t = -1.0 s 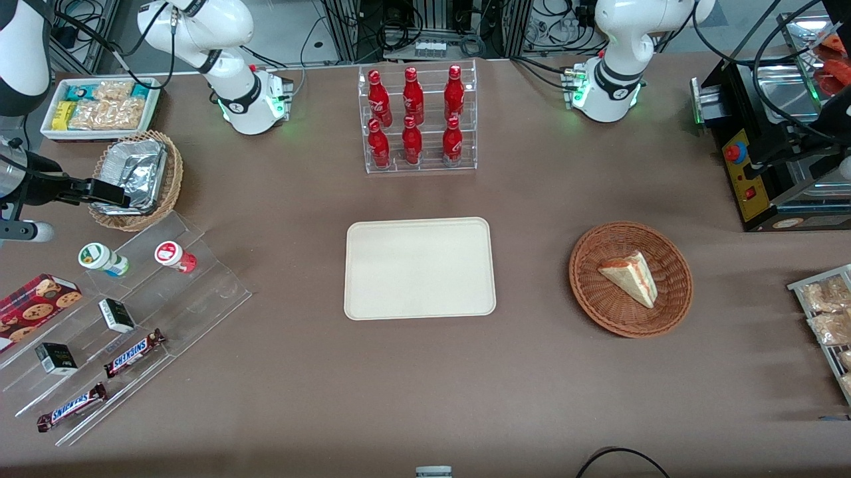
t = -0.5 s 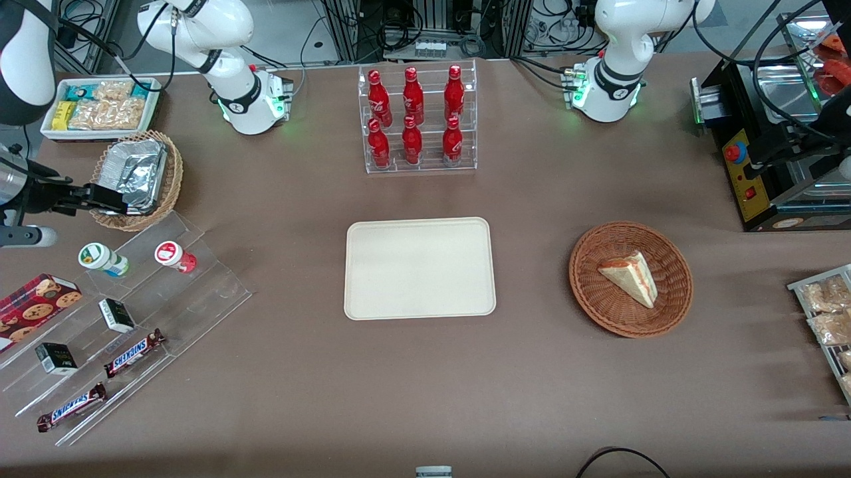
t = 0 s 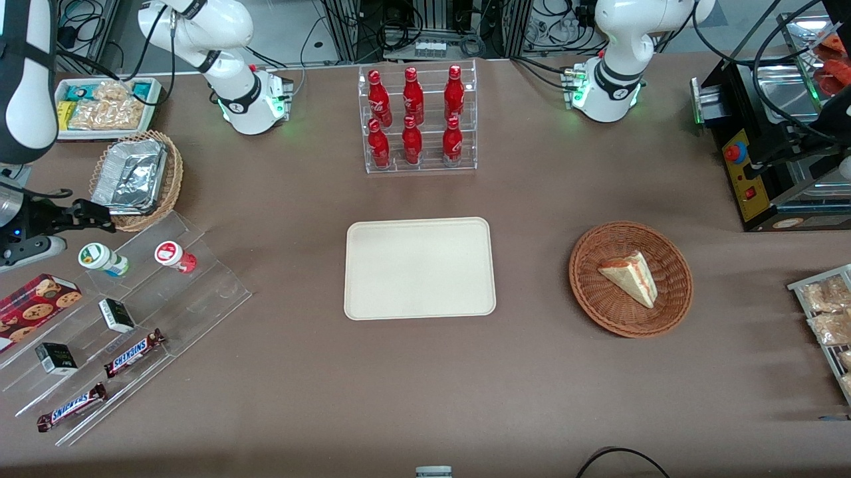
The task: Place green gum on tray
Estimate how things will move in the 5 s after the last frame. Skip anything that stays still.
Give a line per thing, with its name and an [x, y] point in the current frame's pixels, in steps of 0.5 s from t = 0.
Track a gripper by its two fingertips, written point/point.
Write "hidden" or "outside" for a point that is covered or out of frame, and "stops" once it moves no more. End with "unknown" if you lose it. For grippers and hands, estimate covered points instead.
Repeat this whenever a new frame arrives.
green and white gum bottle: [102, 259] [102, 259] [102, 259] [102, 259] [102, 259] [144, 264] [219, 264] [305, 263] [369, 264] [402, 266] [411, 267]
gripper: [67, 246]/[112, 230] [56, 262]/[96, 237] [68, 269]/[105, 243] [84, 269]/[114, 247] [84, 269]/[106, 252] [107, 274]/[130, 258] [206, 267]/[229, 256] [291, 261]/[315, 258] [361, 260]/[384, 261] [392, 262]/[414, 265] [400, 266]/[422, 270]

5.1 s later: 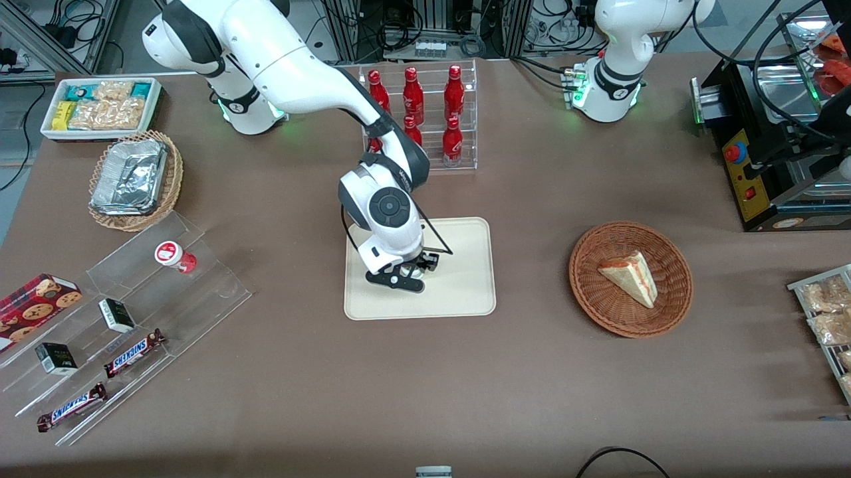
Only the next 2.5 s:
gripper: [402, 265]/[423, 270] [398, 266]/[431, 272] [393, 265]/[428, 269] [346, 253]/[386, 251] [274, 260]/[316, 253] [211, 271]/[254, 266]

